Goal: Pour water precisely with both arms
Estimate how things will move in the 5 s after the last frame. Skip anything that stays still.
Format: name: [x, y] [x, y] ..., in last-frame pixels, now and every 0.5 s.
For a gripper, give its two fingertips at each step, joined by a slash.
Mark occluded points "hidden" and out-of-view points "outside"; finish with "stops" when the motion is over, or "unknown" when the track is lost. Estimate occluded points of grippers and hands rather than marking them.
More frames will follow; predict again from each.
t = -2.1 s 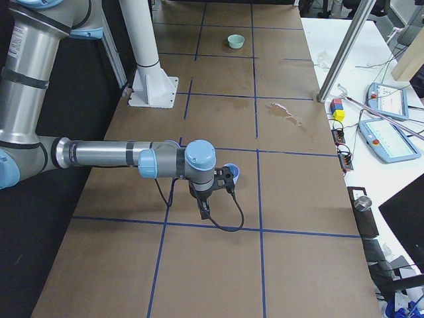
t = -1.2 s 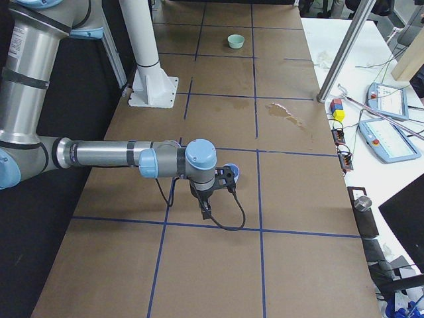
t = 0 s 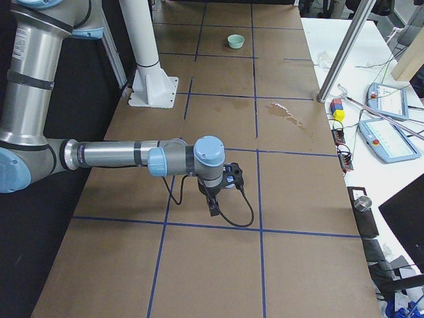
light green bowl: [236, 41] [236, 41] [236, 41] [236, 41] [236, 41] [236, 41] [236, 42] [236, 43] [235, 53] [234, 64] [233, 74]
robot's left gripper: outside outside [232, 2]/[232, 7] [233, 17]/[234, 22] [236, 29]/[237, 33] [235, 35]/[237, 40] [234, 38]/[235, 41] [235, 40]/[235, 40] [239, 42]/[239, 42] [239, 54]/[239, 54] [234, 71]/[234, 71]

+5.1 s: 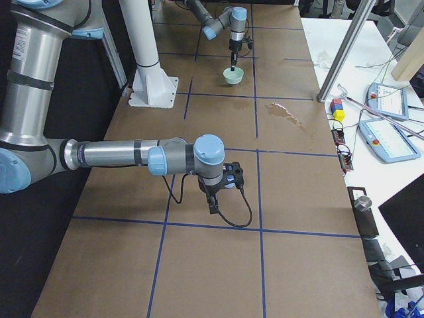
light green bowl: [233, 76] [233, 82] [233, 88] [232, 91] stops
robot's left gripper: [233, 72]/[233, 72] [233, 82]/[233, 82] [234, 85]/[234, 86] [232, 87]/[232, 87] [233, 83]/[233, 87] [236, 67]/[236, 70] [238, 57]/[239, 60] [240, 54]/[240, 58] [241, 52]/[242, 56] stops
robot's right gripper: [210, 188]/[213, 210] [209, 188]/[213, 210] [210, 188]/[213, 210] [210, 188]/[213, 210] [210, 187]/[214, 209] [213, 180]/[219, 201] [211, 169]/[220, 188] [210, 160]/[216, 178] [210, 160]/[214, 177] [211, 159]/[214, 176] [215, 160]/[217, 177]

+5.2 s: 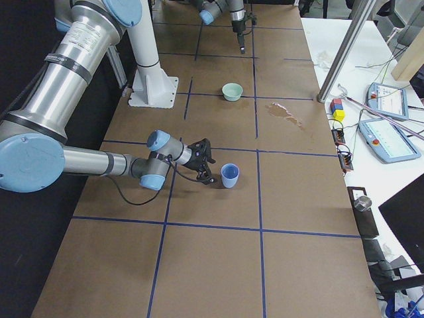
robot's right gripper: [215, 164]/[217, 181] [216, 169]/[218, 185] [217, 169]/[219, 185] [219, 166]/[221, 182] [221, 166]/[223, 182] [222, 168]/[224, 184] [222, 169]/[224, 185] [225, 169]/[227, 185] [228, 167]/[230, 184] stops

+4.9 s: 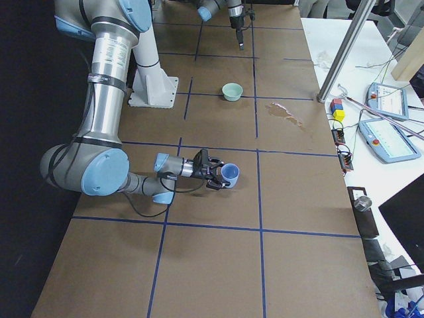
blue cup: [230, 175] [230, 175] [231, 173] [234, 165] [237, 157] [237, 139] [236, 118] [235, 102] [236, 95] [235, 92] [234, 91]
robot's right gripper: [230, 168]/[231, 184] [232, 169]/[234, 185] [233, 169]/[234, 185] [237, 166]/[238, 180] [241, 153]/[243, 166] [243, 131]/[247, 143] [241, 112]/[246, 122] [238, 95]/[242, 102] [238, 91]/[242, 96] [238, 89]/[242, 91] [237, 91]/[241, 91]

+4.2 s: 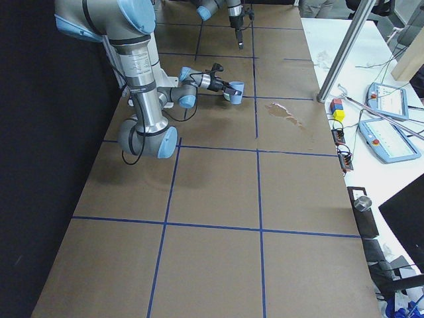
blue cup: [236, 93] [235, 92] [234, 91] [234, 91] [234, 91] [234, 91] [234, 91] [234, 90] [233, 88] [232, 92] [230, 113]
robot's right gripper: [238, 90]/[242, 94] [238, 90]/[242, 91] [236, 91]/[240, 90] [235, 92]/[240, 90] [235, 93]/[240, 90] [235, 93]/[240, 89] [235, 94]/[240, 89] [235, 93]/[240, 88] [235, 88]/[240, 86] [235, 85]/[238, 91] [234, 96]/[236, 106]

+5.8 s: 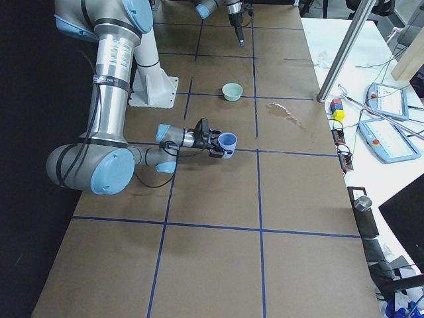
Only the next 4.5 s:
blue cup: [227, 145] [227, 158] [228, 171] [228, 177] stops
robot's right gripper: [232, 140]/[233, 153] [232, 162]/[232, 176] [233, 167]/[233, 181] [233, 171]/[233, 185] [233, 171]/[233, 186] [234, 170]/[233, 184] [234, 170]/[233, 184] [232, 171]/[232, 187] [230, 172]/[230, 189] [227, 171]/[228, 188]

